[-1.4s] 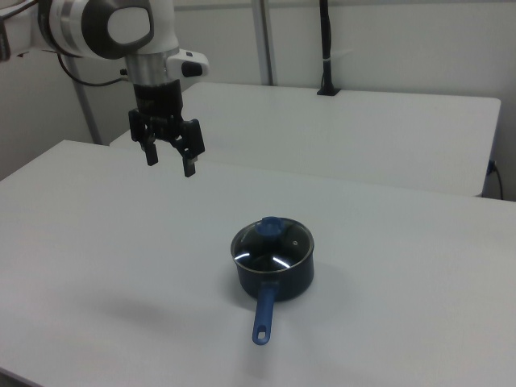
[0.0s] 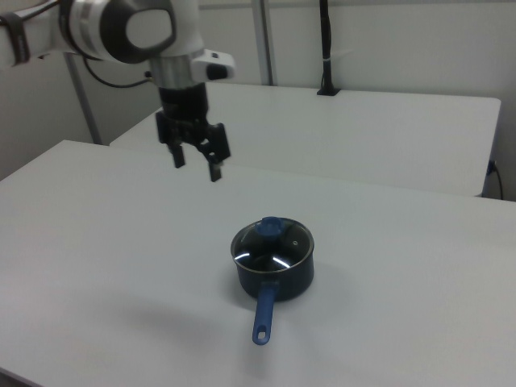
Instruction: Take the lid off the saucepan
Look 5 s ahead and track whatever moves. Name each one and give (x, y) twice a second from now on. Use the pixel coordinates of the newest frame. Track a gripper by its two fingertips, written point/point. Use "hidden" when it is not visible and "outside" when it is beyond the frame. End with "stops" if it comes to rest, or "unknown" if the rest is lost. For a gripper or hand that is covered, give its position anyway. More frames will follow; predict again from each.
glass lid with blue knob: (272, 244) (272, 244) (272, 244) (272, 244) (272, 244) (272, 244) (253, 235) (231, 224) (175, 228) (151, 240) (152, 257)
gripper: (219, 180)/(186, 168) (288, 216)/(257, 201) (301, 236)/(270, 221) (290, 234)/(259, 220) (288, 236)/(259, 224) (286, 235)/(265, 227) (281, 225)/(260, 217) (243, 214)/(221, 208) (173, 206)/(153, 203) (163, 231)/(142, 228) (163, 247)/(143, 244)

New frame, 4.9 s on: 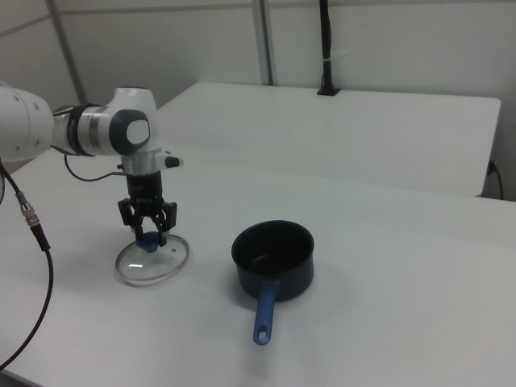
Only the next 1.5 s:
gripper: (164, 246)/(143, 243) (166, 246)/(138, 243) (173, 225)/(142, 222) (196, 186)/(164, 179)

